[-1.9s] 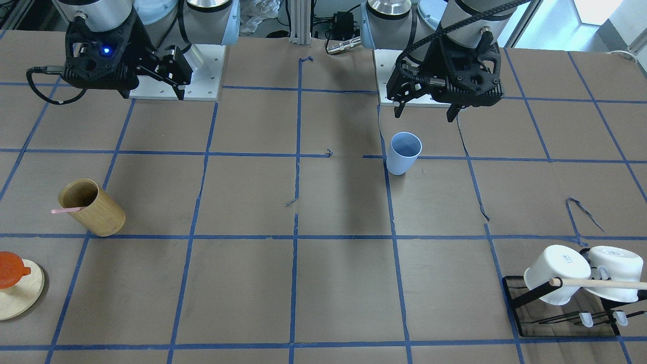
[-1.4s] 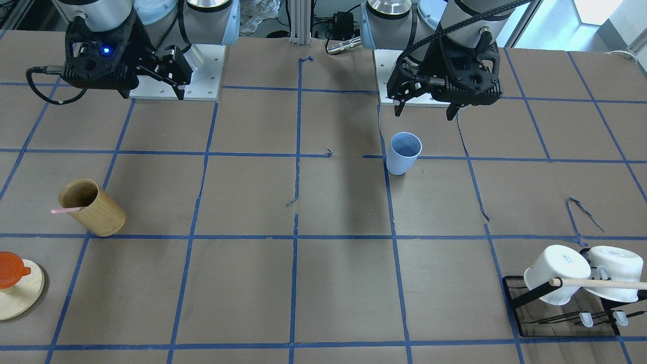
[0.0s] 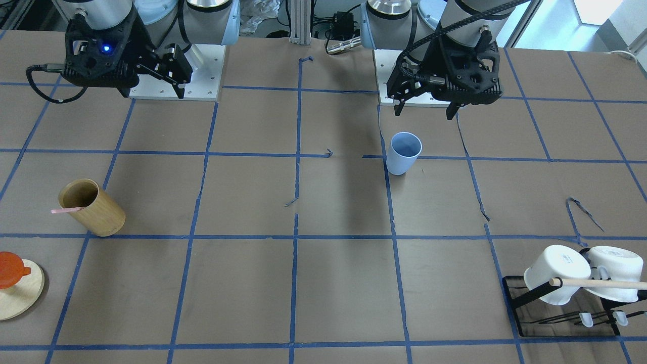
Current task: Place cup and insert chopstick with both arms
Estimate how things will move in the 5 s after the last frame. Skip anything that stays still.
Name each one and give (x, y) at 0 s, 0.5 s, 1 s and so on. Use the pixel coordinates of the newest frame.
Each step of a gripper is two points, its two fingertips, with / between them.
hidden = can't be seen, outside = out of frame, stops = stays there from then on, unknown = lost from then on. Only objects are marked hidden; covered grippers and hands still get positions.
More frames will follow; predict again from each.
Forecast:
robot's left gripper: (445, 117)/(399, 113) (445, 117)/(399, 113) (445, 116)/(398, 113) (445, 116)/(398, 113) (444, 116)/(398, 113) (435, 121)/(392, 118) (419, 149)/(381, 146) (421, 163)/(386, 162) (419, 164)/(384, 163) (420, 151)/(384, 152) (409, 140)/(375, 144)
robot's right gripper: (181, 96)/(131, 94) (181, 96)/(131, 94) (181, 95)/(131, 94) (181, 95)/(131, 94) (169, 103)/(117, 99) (134, 128)/(78, 128) (95, 153)/(39, 156) (80, 183)/(27, 188) (84, 196)/(36, 201) (83, 206)/(43, 211) (72, 212)/(48, 214)

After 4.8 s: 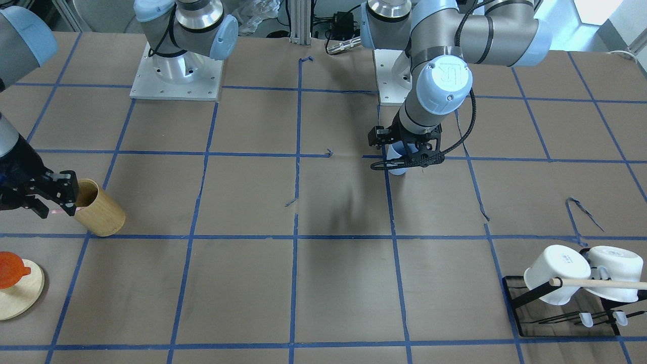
light blue cup: (403, 153) (403, 153) (403, 153) (397, 159) (370, 182) (343, 201) (317, 210) (293, 218) stops
pink chopstick: (80, 209) (80, 209) (80, 209) (75, 203) (55, 179) (43, 162) (48, 161) (57, 160) (101, 161) (144, 164) (189, 168)
robot's left gripper: (414, 141)/(379, 145) (404, 141)/(373, 144) (394, 147)/(380, 148) (389, 151)/(388, 151) (378, 168)/(377, 168) (322, 193)/(321, 194) (279, 214)/(278, 215) (284, 217)/(279, 219) (298, 213)/(266, 221) (345, 174)/(299, 173) (427, 122)/(382, 118)
robot's right gripper: (77, 211)/(42, 214) (66, 213)/(54, 214) (61, 213)/(56, 213) (53, 211)/(48, 211) (29, 187)/(23, 188) outside (3, 151)/outside (32, 158)/(25, 159) (80, 157)/(74, 158) (143, 152)/(137, 153) (207, 169)/(201, 170)

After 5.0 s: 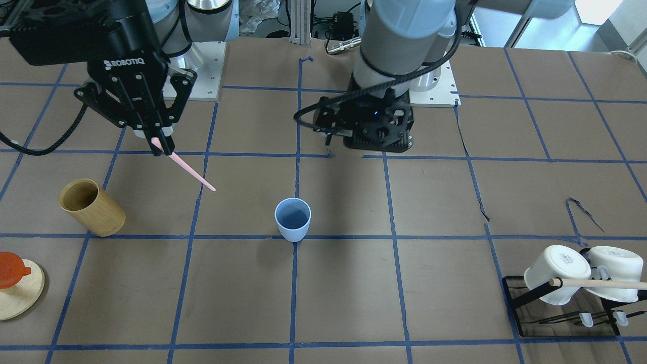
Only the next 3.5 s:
pink chopstick: (184, 166) (242, 184) (280, 198) (281, 204) (279, 209) (277, 214) stops
robot's left gripper: (420, 124)/(375, 120) (457, 119)/(414, 118) (456, 130)/(409, 128) (455, 133)/(408, 130) (457, 132)/(409, 129) (456, 131)/(409, 128) stops
robot's right gripper: (202, 167)/(196, 167) (255, 181)/(250, 182) (271, 191)/(266, 192) (271, 196)/(266, 197) (287, 193)/(248, 195) (255, 181)/(201, 180) (190, 146)/(138, 141) (179, 131)/(128, 125)

